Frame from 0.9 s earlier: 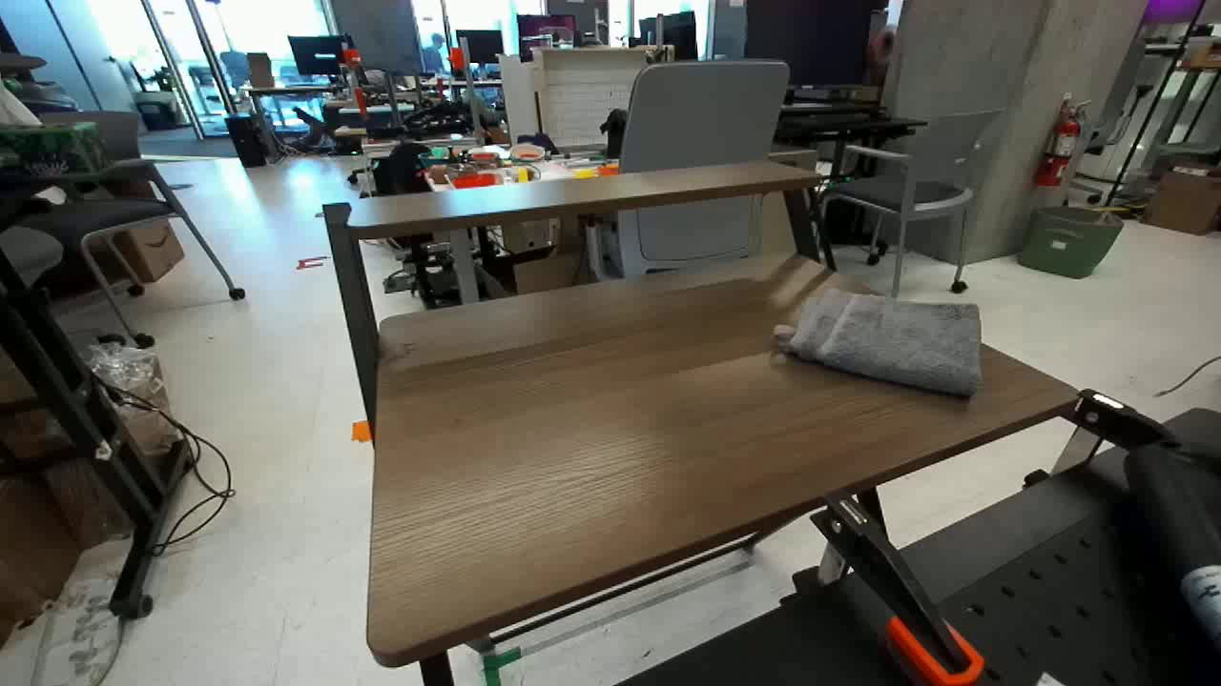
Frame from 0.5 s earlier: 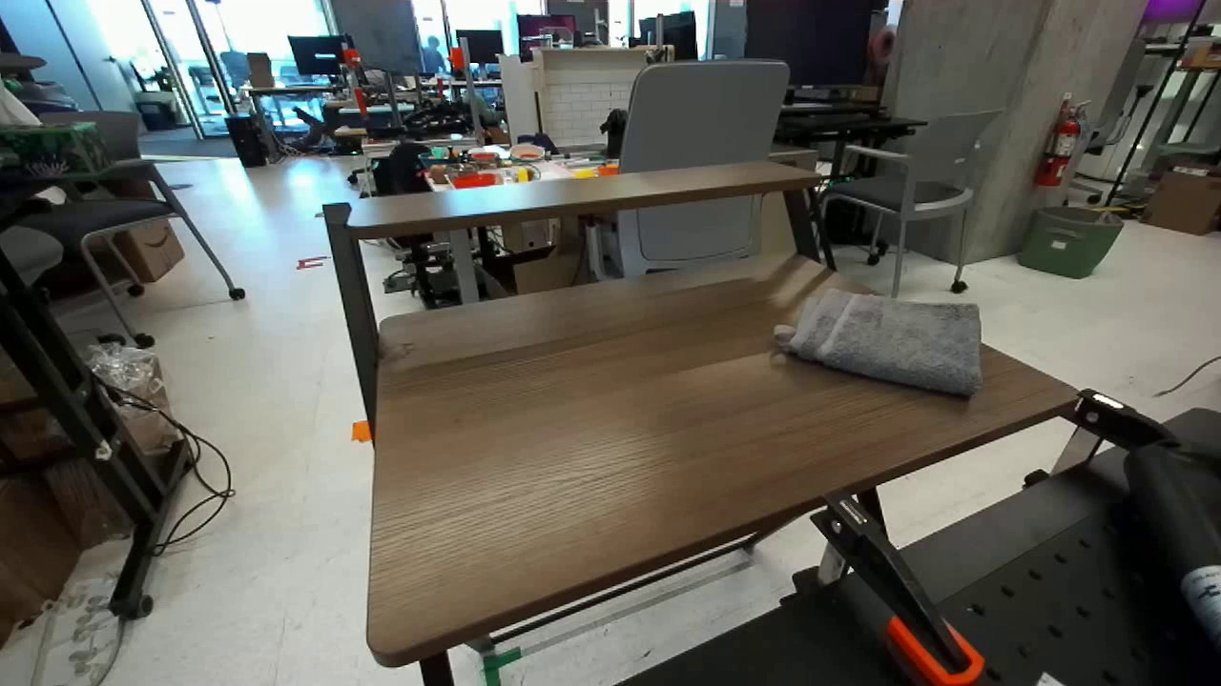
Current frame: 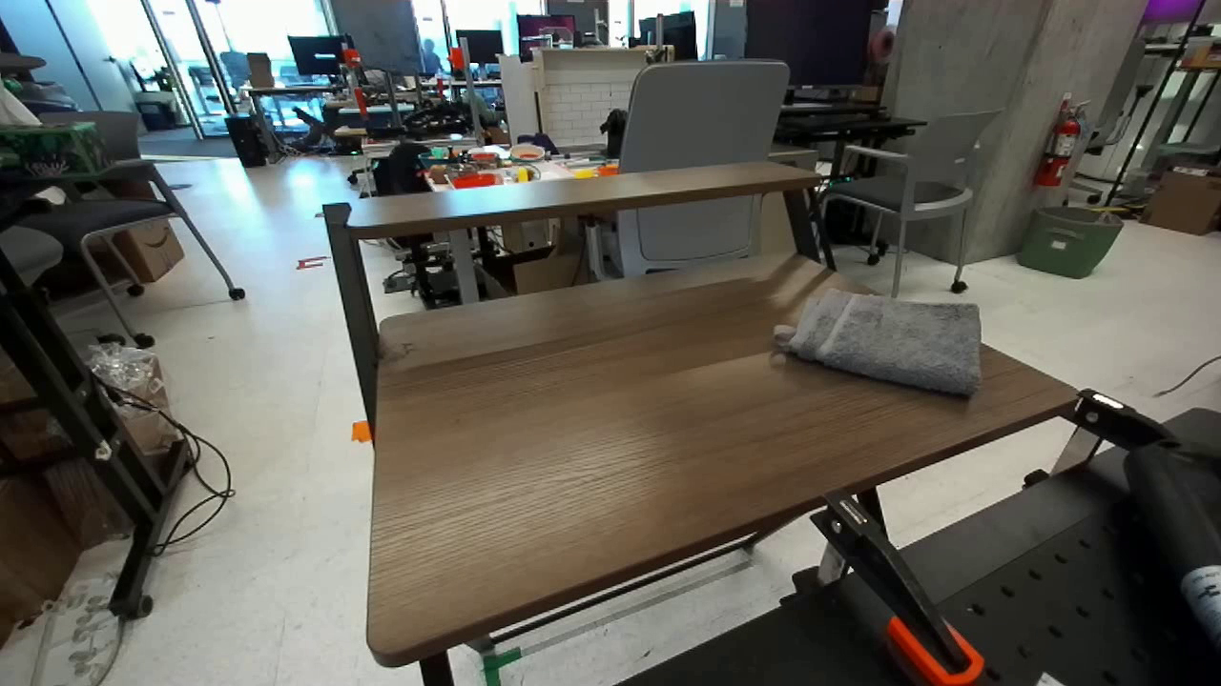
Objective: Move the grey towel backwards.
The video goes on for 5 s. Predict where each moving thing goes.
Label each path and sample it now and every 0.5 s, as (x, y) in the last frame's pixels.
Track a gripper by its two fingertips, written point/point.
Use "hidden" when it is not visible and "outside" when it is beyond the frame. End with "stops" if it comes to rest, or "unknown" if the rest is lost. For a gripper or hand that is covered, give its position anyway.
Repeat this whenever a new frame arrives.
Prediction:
grey folded towel: (887, 341) (887, 341) (887, 341) (887, 341) (887, 342) (882, 342) (859, 336) (807, 324) (748, 311) (715, 310) (708, 311)
gripper: outside outside (1173, 99)/(1035, 97) (1041, 232)/(934, 225) (996, 311)/(898, 305) (958, 344)/(868, 336) (933, 346)/(847, 336) (867, 332)/(788, 323) (801, 317)/(729, 307) (765, 317)/(695, 308) (758, 311)/(687, 302)

